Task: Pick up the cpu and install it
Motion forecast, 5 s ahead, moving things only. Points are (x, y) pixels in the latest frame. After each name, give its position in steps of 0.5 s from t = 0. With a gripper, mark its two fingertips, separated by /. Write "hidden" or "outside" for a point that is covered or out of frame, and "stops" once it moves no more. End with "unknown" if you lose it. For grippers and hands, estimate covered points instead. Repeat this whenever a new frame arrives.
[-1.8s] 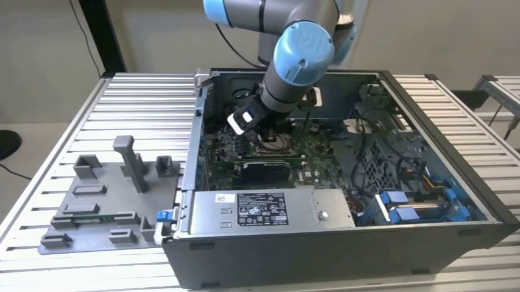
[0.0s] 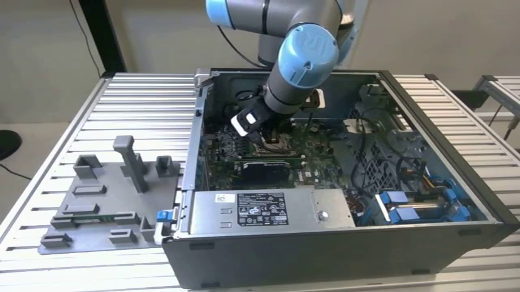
gripper: (262, 130)/(262, 130) (264, 130)/(264, 130) (266, 131)/(266, 131) (268, 131)/(268, 131) (270, 131)/(270, 131) stops

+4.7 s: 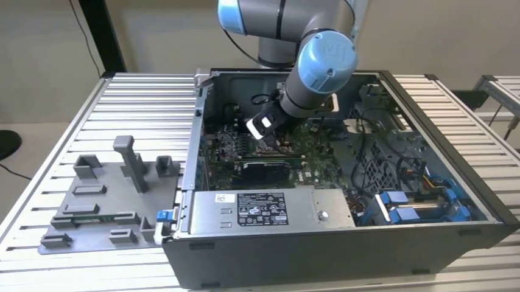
gripper: (273, 132)/(273, 132) (274, 132)/(274, 132) (275, 133)/(275, 133) (276, 133)/(276, 133) (277, 133)/(277, 133) (278, 133)/(278, 133) (279, 133)/(279, 133) (280, 133)/(280, 133) (281, 132)/(281, 132) (283, 132)/(283, 132) (283, 128)/(283, 128)

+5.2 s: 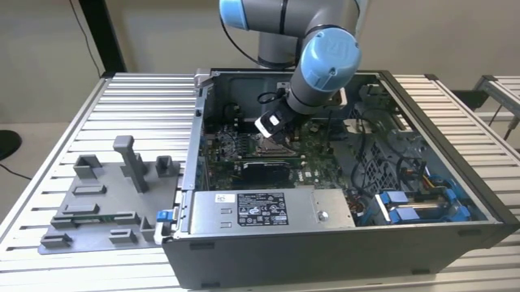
gripper: (283, 126)/(283, 126) (284, 120)/(284, 120) (284, 114)/(284, 114) (284, 108)/(284, 108) (278, 104)/(278, 104) (270, 102)/(270, 102) (266, 105)/(266, 105) (263, 109)/(263, 109) (261, 111)/(261, 111) (256, 114)/(256, 114) (255, 118)/(255, 118)

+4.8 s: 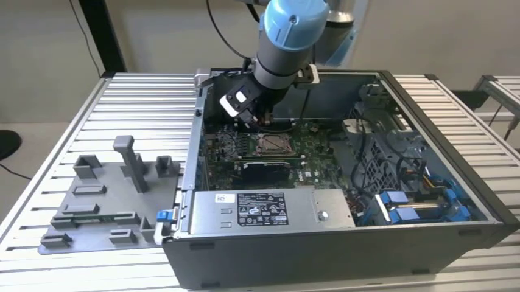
gripper: (255, 116)/(255, 116) (255, 120)/(255, 120) (255, 123)/(255, 123) (254, 126)/(254, 126) (255, 127)/(255, 127) (255, 127)/(255, 127) (255, 128)/(255, 128) (256, 129)/(256, 129) (258, 129)/(258, 129) stops

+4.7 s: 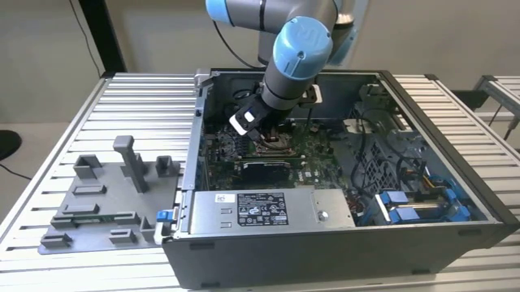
gripper: (260, 130)/(260, 130) (261, 131)/(261, 131) (262, 132)/(262, 132) (264, 132)/(264, 132) (266, 133)/(266, 133) (268, 133)/(268, 133) (271, 133)/(271, 133) (276, 132)/(276, 132) (277, 128)/(277, 128) (277, 122)/(277, 122) (277, 119)/(277, 119)

